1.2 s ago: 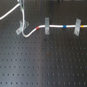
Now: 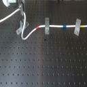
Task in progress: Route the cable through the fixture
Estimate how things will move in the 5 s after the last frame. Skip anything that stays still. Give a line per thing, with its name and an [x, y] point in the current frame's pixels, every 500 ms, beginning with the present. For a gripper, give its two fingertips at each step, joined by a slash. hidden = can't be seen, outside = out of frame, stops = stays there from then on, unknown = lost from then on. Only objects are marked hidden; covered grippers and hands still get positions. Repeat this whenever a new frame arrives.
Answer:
white cable with colored bands: [34, 30] [34, 30] [34, 30] [34, 30] [34, 30] [34, 30] [34, 30] [35, 30] [35, 30] [35, 29] [36, 29]
robot gripper: [22, 15]/[24, 15] [24, 16]/[26, 15] [24, 17]/[26, 16] [23, 17]/[25, 16] [22, 17]/[24, 16] [22, 17]/[23, 16] [22, 17]/[24, 16] [22, 16]/[24, 15] [23, 15]/[25, 14] [24, 13]/[26, 12] [25, 11]/[26, 10]

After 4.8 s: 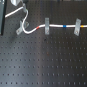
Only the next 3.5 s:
white cable with colored bands: [36, 29] [35, 28] [35, 28] [34, 28] [34, 27] [34, 27] [35, 27] [35, 28]
robot gripper: [25, 12]/[26, 11] [24, 9]/[26, 9] [24, 8]/[25, 7] [23, 7]/[24, 7] [22, 7]/[24, 6] [21, 7]/[23, 6] [19, 9]/[21, 8] [20, 13]/[22, 12]

